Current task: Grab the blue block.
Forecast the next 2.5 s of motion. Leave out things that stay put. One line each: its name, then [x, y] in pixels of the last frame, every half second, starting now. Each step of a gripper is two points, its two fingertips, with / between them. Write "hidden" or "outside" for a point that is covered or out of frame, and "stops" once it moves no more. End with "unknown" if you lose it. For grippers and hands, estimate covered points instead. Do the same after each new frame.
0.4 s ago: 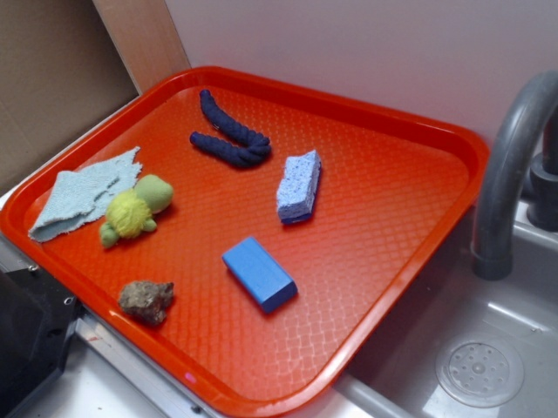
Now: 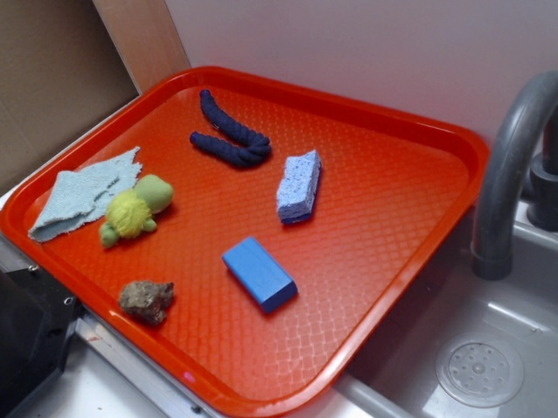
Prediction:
robot's right gripper: outside [92, 7]/[102, 55] [215, 89]/[177, 162] [270, 177]/[201, 231] [292, 235]/[232, 280] [299, 259]/[245, 302]

